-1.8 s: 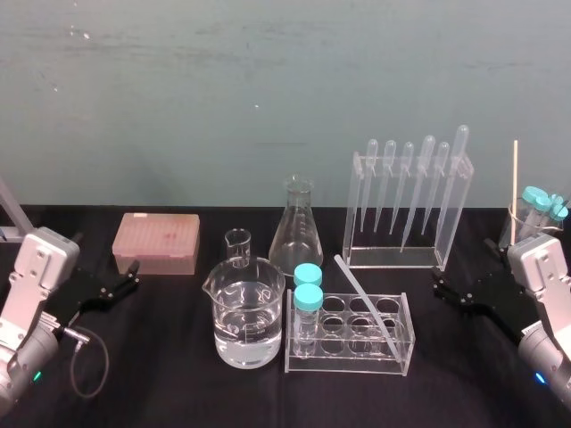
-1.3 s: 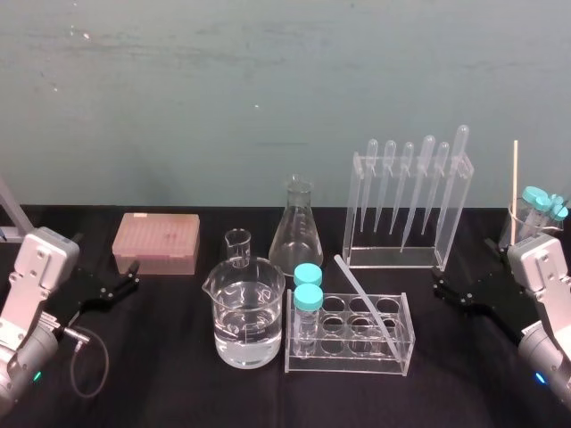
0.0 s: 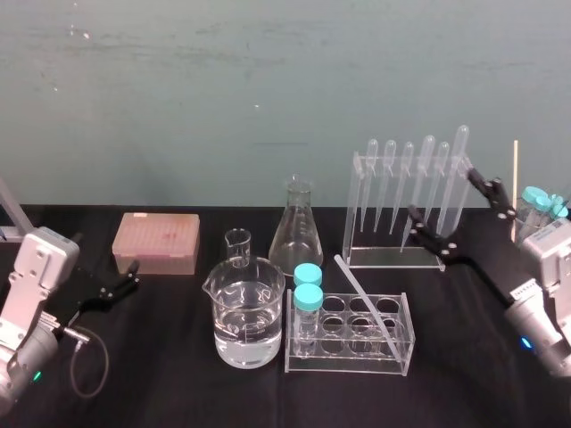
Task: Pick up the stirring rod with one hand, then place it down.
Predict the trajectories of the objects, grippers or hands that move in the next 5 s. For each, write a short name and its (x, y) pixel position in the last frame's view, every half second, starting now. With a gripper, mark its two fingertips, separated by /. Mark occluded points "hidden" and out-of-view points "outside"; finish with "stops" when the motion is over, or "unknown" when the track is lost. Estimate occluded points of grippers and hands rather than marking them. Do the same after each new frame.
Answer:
translucent white stirring rod: (368, 309) (368, 309) (368, 309) (368, 309) (368, 309) (375, 274) (381, 239) (389, 221) (402, 226) stops
robot's right gripper: (413, 205)/(468, 173) (335, 248)/(378, 201) (319, 285)/(353, 244) (321, 288)/(354, 249) (325, 281)/(349, 253) (335, 272)/(343, 262) (344, 254)/(348, 250) (390, 138)/(394, 135) (395, 180)/(398, 177) stops

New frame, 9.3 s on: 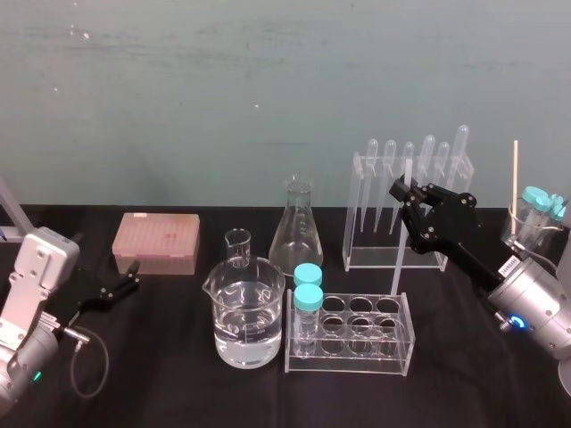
translucent white stirring rod: (403, 227) (403, 227) (403, 227) (403, 227) (403, 227) (400, 233) (393, 248) (385, 265) (380, 274) (380, 274) (373, 281)
robot's right gripper: (395, 181)/(398, 178) (395, 181)/(398, 178) (395, 181)/(398, 178) (395, 181)/(398, 178) (395, 181)/(398, 178) (394, 183)/(397, 180) (385, 198)/(389, 195) (370, 223)/(373, 220) (364, 233)/(367, 230) (363, 232)/(369, 227) (353, 237)/(374, 217)

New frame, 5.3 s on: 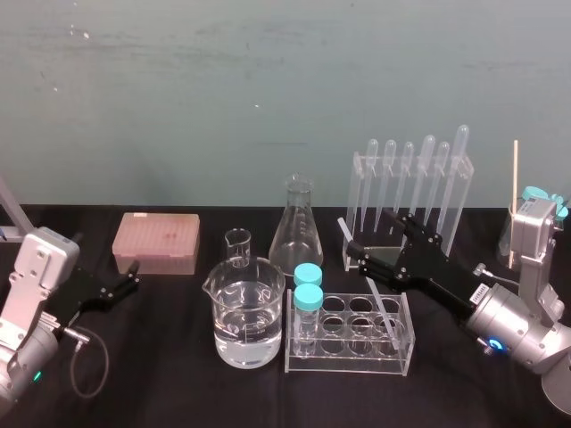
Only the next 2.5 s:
robot's right gripper: (348, 241)/(379, 213) (382, 179)/(423, 155) (429, 224)/(475, 210) (429, 242)/(474, 227) stops

